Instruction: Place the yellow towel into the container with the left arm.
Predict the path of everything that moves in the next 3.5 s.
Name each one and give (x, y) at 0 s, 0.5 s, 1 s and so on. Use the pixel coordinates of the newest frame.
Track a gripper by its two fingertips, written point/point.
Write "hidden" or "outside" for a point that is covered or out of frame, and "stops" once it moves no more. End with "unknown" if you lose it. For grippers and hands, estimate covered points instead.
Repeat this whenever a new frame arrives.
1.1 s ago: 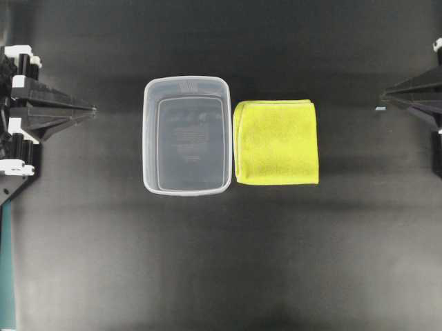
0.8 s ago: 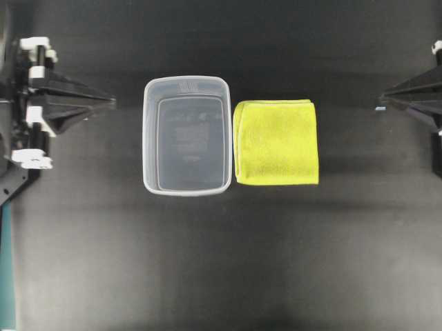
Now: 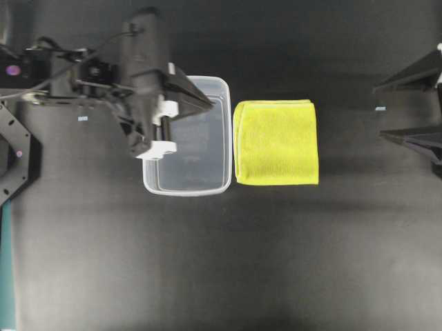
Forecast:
yellow towel: (276, 142) (276, 142) (276, 142) (282, 145) (277, 142) (262, 134) (192, 132) (187, 133)
robot's left gripper: (213, 100)/(214, 105) (265, 81)/(268, 134) (285, 101)/(287, 145) (283, 112)/(283, 153) (294, 141)/(294, 147) (269, 114)/(269, 122) (190, 114)/(190, 122) (186, 118)/(186, 128)
robot's right gripper: (388, 135)/(381, 80) (413, 126)/(406, 71) (428, 119)/(420, 62) (433, 117)/(426, 62) (437, 115)/(430, 59) (437, 115)/(431, 59) stops

